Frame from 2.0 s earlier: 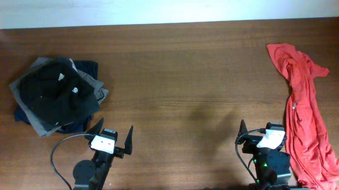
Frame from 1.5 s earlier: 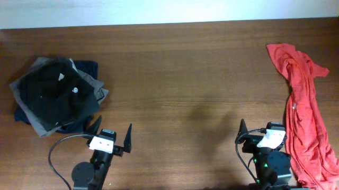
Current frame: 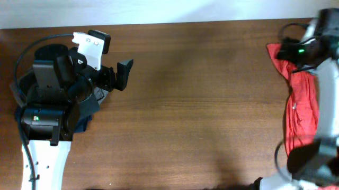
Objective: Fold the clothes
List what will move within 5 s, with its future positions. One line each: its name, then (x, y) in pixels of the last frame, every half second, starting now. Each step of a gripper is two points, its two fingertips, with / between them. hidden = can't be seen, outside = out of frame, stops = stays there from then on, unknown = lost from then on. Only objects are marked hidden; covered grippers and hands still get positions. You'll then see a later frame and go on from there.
red t-shirt: (307, 116) (302, 112) (297, 107) (265, 96) (204, 79) (197, 83) (197, 83) (197, 83) (191, 82) (177, 80) (166, 79)
robot's left gripper: (99, 50)/(129, 60) (97, 44)/(128, 55) (99, 44)/(129, 55) (94, 43)/(125, 53) (80, 51)/(114, 57) (99, 54)/(127, 61) (149, 47)/(164, 55) (161, 57)/(171, 63) (163, 62)/(163, 62) (134, 36)/(134, 36) (133, 42)/(133, 42)
robot's right gripper: (280, 53)/(303, 64) (293, 63)/(310, 75) (293, 72)/(293, 72) (260, 31)/(260, 31) (172, 64)/(185, 60) (235, 53)/(254, 58) (240, 65)/(259, 71) (240, 67)/(259, 73) (241, 63)/(259, 69) (240, 60)/(246, 62) (226, 78)/(229, 79)

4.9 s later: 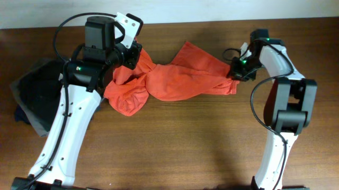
red t-shirt: (165, 78) (175, 83) (159, 95) (159, 72) (154, 69) (148, 70) (147, 68) (147, 66) (150, 64) (160, 64) (171, 64)
robot's left gripper: (133, 42)/(133, 42) (129, 42)/(129, 42) (121, 46)/(121, 46) (138, 10)/(138, 10) (149, 22)/(149, 22) outside outside outside outside outside outside
robot's right gripper: (227, 76)/(232, 78) (249, 98)/(249, 98) (260, 79)/(266, 83) (234, 68)/(239, 71) (241, 58)/(248, 60) (216, 61)/(224, 61) (217, 65)/(225, 65) (200, 73)/(203, 70) (191, 89)/(191, 82) (181, 80)/(178, 72) (200, 50)/(211, 46)

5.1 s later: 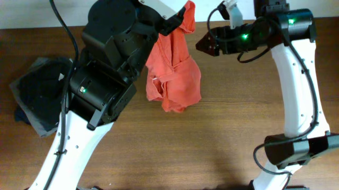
red t-shirt: (173, 64) (164, 52) (155, 55) (146, 69) (142, 73) (146, 70) (156, 74) (166, 78) (172, 81) (172, 81) (180, 79)
robot's right gripper: (196, 48)/(211, 46) (176, 63)/(180, 64) (199, 75)/(202, 75) (225, 64)/(235, 66) (222, 65)/(236, 67) (260, 63)/(273, 71) (266, 66)/(280, 75) (248, 66)/(265, 72) (214, 63)/(226, 65) (199, 68)/(208, 71) (215, 73)/(216, 73)

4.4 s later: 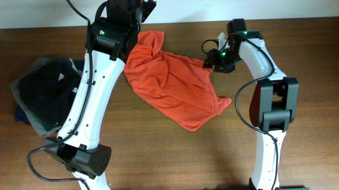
red t-shirt: (172, 81) (172, 81) (212, 75) (249, 85) (245, 87) (245, 87) (245, 87) (245, 87) (220, 81) (160, 71) (143, 62)
robot's left gripper: outside outside outside outside/(140, 5) (155, 39)/(170, 51) (180, 73)/(190, 80) (179, 76)/(188, 82) (178, 70)/(184, 73) (157, 47)/(157, 47) (117, 6)/(117, 6) (130, 4)/(130, 4)
robot's right gripper: (202, 67)/(212, 70) (205, 73)/(205, 73) (322, 42)/(322, 42) (324, 49)/(324, 49) (301, 63)/(321, 75) (293, 63)/(313, 75) (293, 64)/(312, 75) (292, 64)/(312, 75) (290, 67)/(309, 78) (254, 78)/(270, 84) (216, 87)/(228, 89)

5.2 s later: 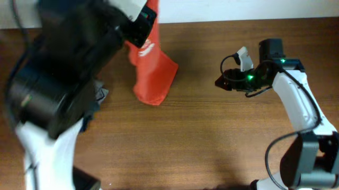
red t-shirt: (151, 59) (165, 87) (155, 81) (175, 82) (201, 99) (221, 113) (221, 113) (221, 113) (221, 113) (206, 109) (185, 103)
robot's left gripper: outside outside outside outside outside (140, 6)/(155, 18) (151, 60)/(163, 69) (157, 92)/(167, 98) (174, 94)/(174, 94) (131, 69)/(131, 69) (107, 58)/(107, 58)
robot's right gripper: (216, 83)/(228, 84) (219, 80)/(234, 81) (226, 84)/(243, 85) (290, 78)/(303, 89) (280, 74)/(293, 84) (268, 81)/(285, 90) (262, 93)/(279, 103) (262, 94)/(279, 103) (262, 94)/(279, 103) (262, 95)/(279, 104) (246, 106)/(252, 108)

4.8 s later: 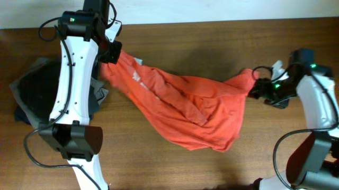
red t-shirt: (185, 103) (184, 102) (183, 101) (183, 100) (176, 95) (176, 94) (176, 94) (175, 94) (167, 93) (154, 95) (154, 94)
robot's left gripper: (108, 58)/(108, 58) (106, 58)/(106, 58) (106, 58)/(106, 58) (107, 57)/(107, 57) (101, 51)/(101, 51) (103, 51)/(103, 51) (103, 51)/(103, 51) (103, 50)/(103, 50) (91, 43)/(91, 43) stops
robot's right gripper: (248, 95)/(264, 102) (231, 120)/(231, 121) (247, 107)/(248, 108) (239, 92)/(246, 95) (187, 134)/(196, 128) (186, 147)/(196, 139) (185, 142)/(193, 136) (204, 138)/(207, 136) (245, 100)/(253, 100) (186, 132)/(195, 126) (168, 150)/(178, 136)

